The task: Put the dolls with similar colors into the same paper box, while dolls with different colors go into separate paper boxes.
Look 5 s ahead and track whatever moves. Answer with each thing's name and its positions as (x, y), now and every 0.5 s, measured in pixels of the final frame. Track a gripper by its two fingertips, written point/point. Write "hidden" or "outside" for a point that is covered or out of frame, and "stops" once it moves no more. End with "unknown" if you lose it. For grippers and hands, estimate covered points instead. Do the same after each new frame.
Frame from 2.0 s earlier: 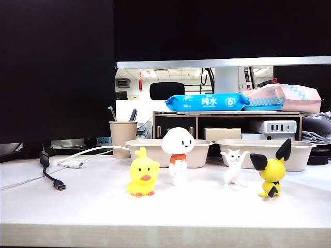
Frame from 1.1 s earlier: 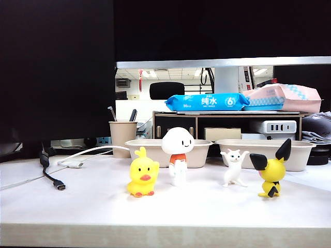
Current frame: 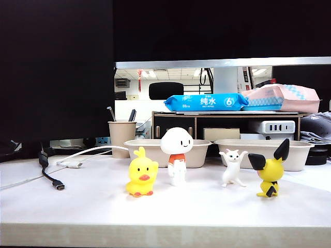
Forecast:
robot's right gripper: outside outside (101, 61)/(102, 61) (149, 116)/(150, 116) (127, 128)/(153, 128) (105, 163)/(147, 156) (112, 177)/(152, 163) (119, 176)/(153, 163) (130, 171)/(146, 165) (131, 169)/(144, 164) (133, 169)/(143, 165)

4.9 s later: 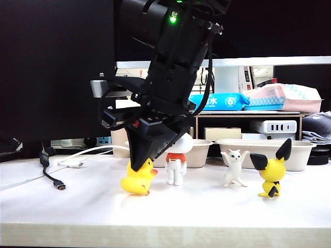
yellow duck doll: (139, 174) (134, 158) (143, 116) (171, 117) (153, 142) (146, 151) stops
white doll with orange shirt: (176, 154) (176, 154) (176, 154) (176, 154) (176, 154) (176, 154) (176, 154) (176, 154) (176, 154) (174, 154) (171, 143)
robot's right gripper: (133, 169)/(143, 165) (128, 153)/(138, 150) (141, 110)/(149, 106) (168, 112)/(175, 110) (154, 125)/(169, 120) (162, 83)/(188, 86) (169, 108)/(199, 113) (157, 137)/(187, 137) (163, 149)/(187, 147) (169, 150)/(181, 149) (167, 140)/(179, 139)

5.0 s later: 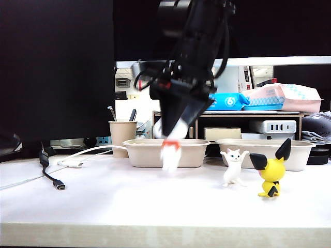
white doll with orange shirt: (171, 142) (211, 128) (242, 121) (245, 137) hidden hidden hidden hidden hidden hidden hidden
white cat doll: (234, 168) (234, 168) (234, 168) (234, 168) (234, 168) (234, 168) (234, 168) (234, 168) (235, 168) (237, 169) (235, 176)
robot's left gripper: (24, 144)/(24, 144) (20, 89)/(20, 89) (23, 87)/(23, 87) (28, 86)/(28, 86) stops
robot's right gripper: (169, 137)/(180, 136) (217, 117)/(227, 113) (237, 121)/(248, 117) (233, 130)/(251, 124) (240, 106)/(260, 100) (229, 113)/(253, 112) (223, 141)/(249, 138) (221, 152)/(247, 148) (225, 163)/(247, 159) (226, 165)/(241, 162) (230, 164)/(237, 163)

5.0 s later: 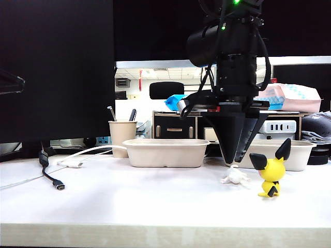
white cat doll: (235, 176) (232, 176) (227, 174) (225, 174) (221, 173) (220, 174) (220, 174) (220, 174) (231, 132) (259, 123) hidden
robot's left gripper: (29, 87)/(29, 87) (29, 87)/(29, 87) (29, 87)/(29, 87) (29, 87)/(29, 87) (29, 87)/(29, 87) (29, 87)/(29, 87) (29, 87)/(29, 87) (29, 87)/(29, 87) (32, 105)/(32, 105) (42, 115)/(42, 115) (42, 120)/(42, 120)
robot's right gripper: (230, 164)/(238, 163) (227, 181)/(243, 176) (222, 184)/(242, 179) (206, 181)/(233, 178) (200, 177)/(227, 175) (211, 176)/(222, 175) (212, 178)/(223, 176) (214, 178)/(222, 177) (216, 127)/(223, 126) (259, 124)/(266, 123) (256, 127)/(267, 125)

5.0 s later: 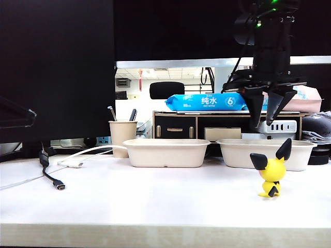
robot's left gripper: (42, 120)/(42, 120) (34, 119)/(34, 119) (20, 106)/(20, 106) (13, 105)/(13, 105) (11, 95)/(11, 95) (25, 91)/(25, 91) (43, 134)/(43, 134) stops
robot's right gripper: (256, 127)/(267, 125) (248, 130)/(261, 132) (248, 110)/(271, 119) (240, 108)/(269, 120) (294, 120)/(316, 124) (281, 127)/(300, 127) (267, 130)/(281, 126) (266, 154)/(278, 145) (269, 173)/(279, 159) (271, 173)/(281, 158) (274, 170)/(280, 161)

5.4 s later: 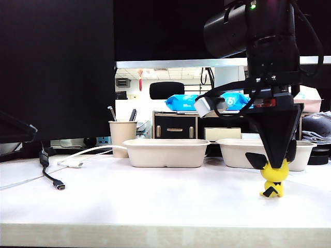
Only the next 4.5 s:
yellow Pichu doll with black ears: (273, 170) (271, 170) (270, 170) (270, 180) (270, 189) stops
robot's right gripper: (277, 168)/(280, 163) (276, 164)/(278, 161) (275, 166)/(279, 161) (272, 173)/(277, 165) (275, 191)/(281, 180) (270, 191)/(279, 179) (263, 186)/(274, 176) (263, 189)/(279, 176) (266, 205)/(282, 190) (267, 201)/(279, 191)

